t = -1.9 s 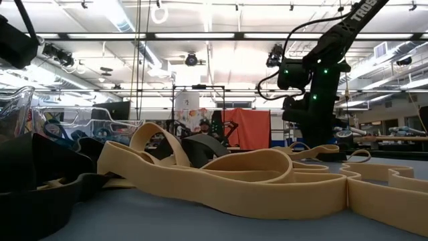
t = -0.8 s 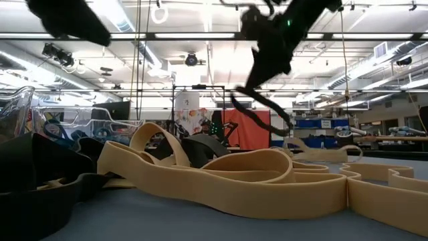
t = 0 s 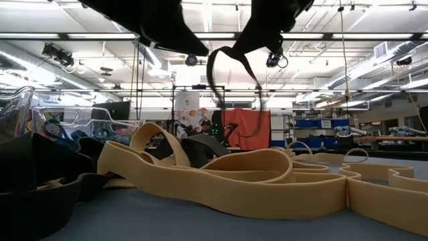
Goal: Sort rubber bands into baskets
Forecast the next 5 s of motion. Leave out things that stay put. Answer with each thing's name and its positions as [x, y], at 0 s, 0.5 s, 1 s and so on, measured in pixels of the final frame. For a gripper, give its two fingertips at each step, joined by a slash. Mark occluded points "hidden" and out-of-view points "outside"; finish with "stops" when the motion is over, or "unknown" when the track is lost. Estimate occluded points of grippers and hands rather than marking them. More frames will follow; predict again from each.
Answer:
long black rubber band: [235, 90] [236, 87] [237, 84] [222, 85] [206, 86] [171, 84] [107, 76] [42, 69] [9, 74] hidden hidden
robot's left gripper: [202, 53]/[208, 53] [223, 63]/[227, 65] [220, 60]/[226, 61] [217, 60]/[224, 61] [223, 60]/[224, 60] [204, 50]/[204, 50] [161, 48]/[162, 48] [54, 45]/[54, 45] outside outside outside
robot's right gripper: [235, 55]/[235, 55] [233, 49]/[233, 49] [233, 49]/[233, 49] [234, 47]/[234, 47] [233, 45]/[233, 47] [246, 74]/[249, 73] [274, 102]/[274, 98] [258, 93]/[258, 94] [274, 86]/[271, 89] [272, 78]/[270, 81] [289, 54]/[287, 60]

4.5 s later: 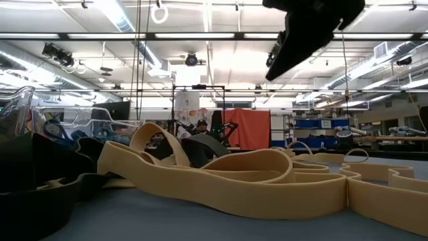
short black rubber band: [199, 151] [199, 151] [199, 151] [199, 151] [199, 151] [199, 151] [199, 151] [199, 151] [199, 151] [199, 151] [151, 100]
robot's left gripper: outside outside outside outside [85, 69]/[84, 59] [199, 99]/[213, 89] [197, 141]/[215, 131] [208, 137]/[217, 129] [215, 144]/[227, 135] [218, 149]/[221, 147] [175, 96]/[176, 96]
robot's right gripper: [272, 78]/[270, 81] [289, 54]/[287, 60] [277, 111]/[277, 113] [346, 111]/[342, 114] [320, 87]/[313, 93] [295, 109]/[289, 114] [305, 111]/[299, 117] [305, 111]/[299, 117] [307, 113]/[301, 119] [307, 113]/[301, 119] [305, 100]/[299, 108]

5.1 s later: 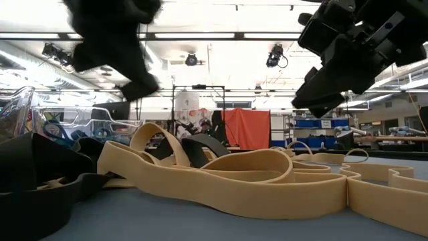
short black rubber band: [139, 88] [4, 52] hidden hidden hidden hidden hidden hidden hidden hidden hidden
long black rubber band: [45, 184] [45, 184] [45, 184] [45, 184] [56, 181] [110, 119] [159, 87] [143, 72] [137, 70] [134, 74] [127, 52]
short black rubber band: [39, 162] [39, 162] [39, 162] [39, 162] [47, 159] [104, 134] [160, 127] [132, 110] [130, 109] [126, 111] [115, 143]
short black rubber band: [167, 153] [167, 153] [167, 153] [172, 157] [179, 150] [171, 138] [191, 149] stops
short black rubber band: hidden hidden hidden hidden hidden [47, 171] [56, 171] stops
short black rubber band: [205, 151] [205, 151] [205, 151] [208, 158] [259, 163] stops
tan rubber band: [158, 150] [158, 150] [158, 150] [153, 163] [151, 161] [152, 125] [154, 94] [150, 84] [147, 78] [151, 118] [161, 162]
tan rubber band: [223, 182] [223, 182] [223, 182] [223, 182] [226, 181] [231, 179] [221, 187] stops
robot's left gripper: [150, 86]/[150, 86] outside outside outside outside outside [77, 37]/[84, 14] [118, 61]/[128, 52] [137, 75]/[148, 72] [131, 80]/[131, 80] [133, 25]/[133, 25]
robot's right gripper: [299, 99]/[293, 107] [222, 96]/[217, 101] [148, 101]/[147, 104] [110, 158]/[110, 155] [106, 150]/[106, 150] [134, 94]/[135, 93] [150, 55]/[151, 56] [145, 40]/[146, 40] [142, 34]/[143, 34] [148, 47]/[151, 47] [183, 96]/[184, 95]

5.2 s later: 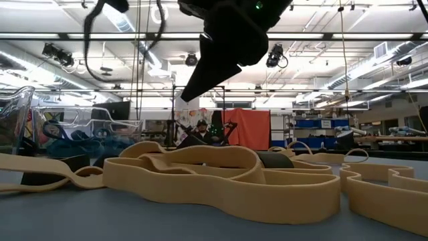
short black rubber band: [109, 165] [109, 165] [109, 165] [109, 165] [109, 165] [109, 165] [110, 163] [114, 155] [122, 121] [122, 80] [122, 73]
robot's left gripper: [127, 12]/[127, 12] [56, 15]/[56, 15] outside outside outside outside outside [39, 48]/[46, 34] [89, 35]/[89, 19] [102, 57]/[105, 49] [115, 64]/[120, 60]
robot's right gripper: [186, 99]/[187, 98] [185, 98]/[187, 97] [177, 106]/[179, 106] [161, 92]/[164, 96] [144, 99]/[146, 101] [126, 139]/[132, 136] [126, 165]/[131, 161] [126, 165]/[126, 164] [123, 130]/[123, 130] [122, 81]/[123, 82] [122, 81]/[123, 82]

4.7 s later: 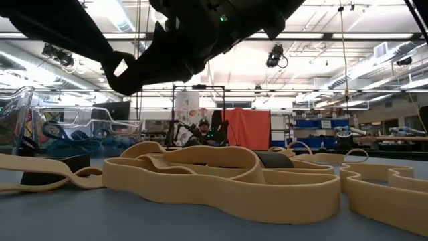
short black rubber band: [122, 73] [122, 73] [109, 73] [96, 72] hidden hidden hidden hidden hidden hidden hidden
robot's left gripper: [107, 61]/[112, 55] [116, 65]/[121, 62] [128, 68]/[129, 68] [111, 75]/[111, 75] [8, 68]/[8, 68] outside outside outside outside outside [15, 37]/[2, 26]
robot's right gripper: [122, 81]/[123, 82] [122, 81]/[123, 82] [122, 81]/[123, 82] [130, 92]/[134, 94] [145, 112]/[152, 112] [141, 107]/[148, 109] [156, 123]/[161, 122] [171, 133]/[174, 132] [168, 128]/[170, 128] [177, 141]/[179, 136] [188, 148]/[194, 148]

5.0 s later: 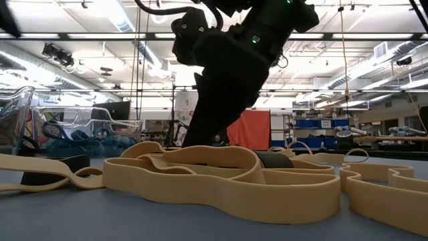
short black rubber band: [191, 151] [202, 153] [193, 132] [189, 103] [184, 74] hidden hidden hidden hidden hidden hidden
robot's left gripper: [15, 37]/[2, 26] [84, 51]/[73, 33] [133, 68]/[130, 60] [175, 81]/[177, 79] [186, 90]/[192, 89] [182, 77]/[183, 76] [137, 29]/[137, 29] outside outside outside [10, 32]/outside
robot's right gripper: [188, 148]/[194, 148] [200, 159]/[202, 159] [193, 135]/[194, 135] [197, 84]/[198, 84] [184, 72]/[185, 73] [184, 67]/[185, 68] [192, 66]/[201, 72] [197, 100]/[206, 104] [108, 78]/[123, 93] [56, 146]/[83, 149] [74, 149]/[87, 151]

